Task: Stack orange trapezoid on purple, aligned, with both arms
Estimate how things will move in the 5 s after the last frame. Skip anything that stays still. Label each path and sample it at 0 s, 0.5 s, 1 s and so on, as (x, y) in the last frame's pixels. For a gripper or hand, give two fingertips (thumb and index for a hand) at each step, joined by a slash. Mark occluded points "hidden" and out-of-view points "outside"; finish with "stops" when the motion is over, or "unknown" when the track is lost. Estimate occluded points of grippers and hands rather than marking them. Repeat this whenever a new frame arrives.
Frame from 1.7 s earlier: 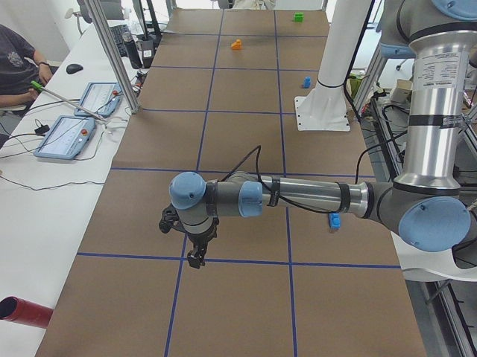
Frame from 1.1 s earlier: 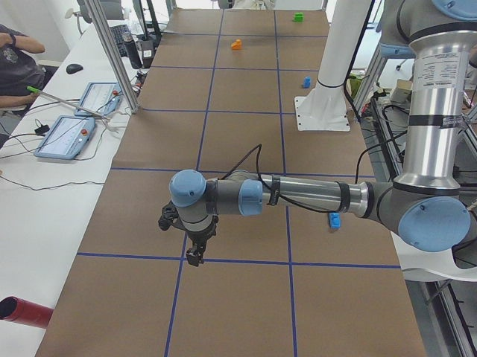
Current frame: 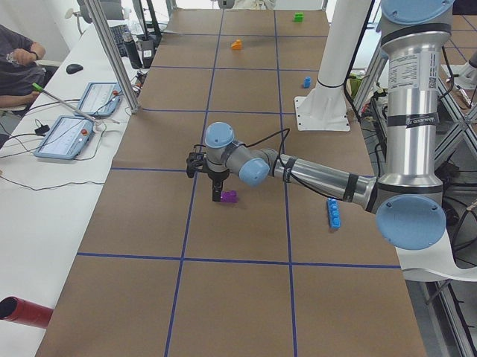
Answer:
purple trapezoid block: (226, 196) (226, 196) (226, 196) (225, 195) (222, 162) (219, 126) (216, 101) (216, 101) (217, 105) (218, 108) (218, 110)
left gripper: (216, 201)/(218, 194) (224, 202)/(225, 194) (231, 202)/(232, 193) (232, 199)/(232, 193) (226, 165)/(228, 160) (220, 127)/(223, 123) (216, 102)/(220, 99) (215, 102)/(220, 99) (216, 107)/(221, 103) (216, 109)/(223, 104) (213, 111)/(225, 104)

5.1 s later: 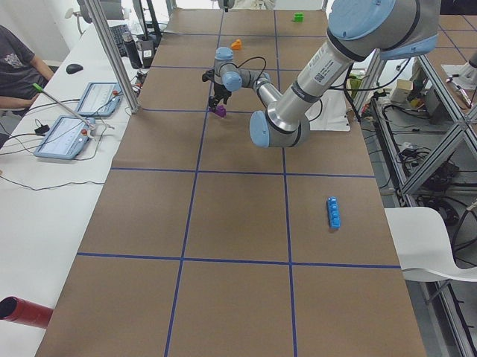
orange trapezoid block: (236, 45) (236, 45) (236, 45) (236, 45) (233, 43) (227, 41) (222, 40) (220, 58) (218, 77) (218, 89) (220, 95)
left gripper: (212, 111)/(225, 103) (208, 106)/(221, 99) (206, 103)/(218, 95) (205, 102)/(218, 95) (204, 104)/(216, 96) (201, 107)/(214, 98) (199, 112)/(212, 102) (192, 151)/(207, 139) (185, 191)/(202, 176) (182, 217)/(199, 200) (182, 229)/(200, 211)
right gripper: (227, 12)/(227, 9) (231, 27)/(231, 23) (235, 39)/(235, 34) (237, 45)/(238, 40) (234, 45)/(235, 41) (229, 43)/(230, 39) (223, 42)/(225, 38) (221, 60)/(224, 56) (218, 79)/(222, 75) (217, 91)/(222, 87) (218, 96)/(224, 92)

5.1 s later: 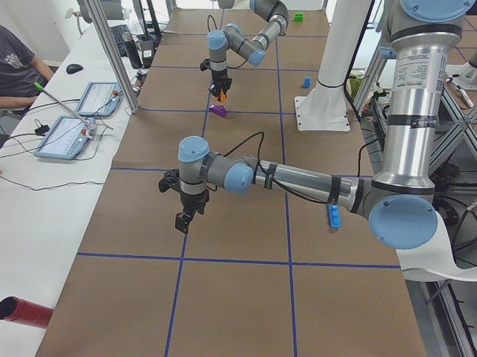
orange trapezoid block: (220, 96) (220, 98) (221, 100) (221, 101) (220, 103) stops
left gripper: (183, 232)/(200, 213) (183, 234)/(201, 215) (183, 236)/(201, 217) (183, 237)/(201, 218) (183, 238)/(201, 218) (183, 238)/(201, 219) (182, 238)/(200, 219) (182, 238)/(200, 219) (183, 239)/(200, 220) (186, 238)/(198, 224) (189, 238)/(197, 228)
right gripper: (218, 97)/(224, 93) (218, 100)/(225, 95) (218, 101)/(225, 97) (218, 102)/(225, 98) (219, 104)/(225, 100) (219, 106)/(226, 102) (216, 107)/(227, 102) (212, 103)/(225, 96) (202, 79)/(214, 72) (208, 46)/(214, 41) (213, 15)/(215, 12)
human hand on the right: outside outside outside (36, 81)/(43, 85) (36, 81)/(43, 85) (36, 81)/(43, 85) (29, 87)/(33, 92) (20, 90)/(22, 96) (9, 81)/(10, 89) (18, 85)/(19, 92) (26, 88)/(29, 94)

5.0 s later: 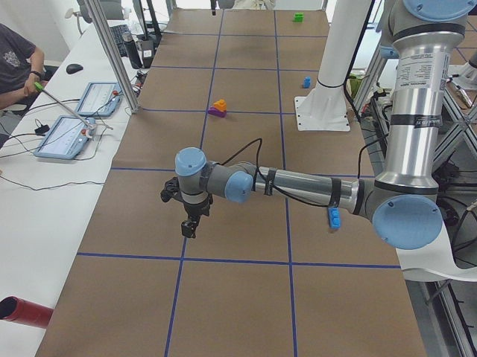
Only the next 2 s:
left gripper: (189, 237)/(197, 228) (191, 241)/(196, 234) (191, 248)/(196, 243) (193, 256)/(198, 250) (194, 261)/(200, 256)
human hand on the left: (34, 86)/(37, 90) (34, 85)/(39, 88) (35, 85)/(40, 87) (39, 68)/(46, 72) (43, 57)/(51, 61)
human hand on the right: (25, 89)/(28, 94) (37, 83)/(40, 88) (43, 80)/(47, 84) (43, 78)/(47, 81) (44, 76)/(48, 79)

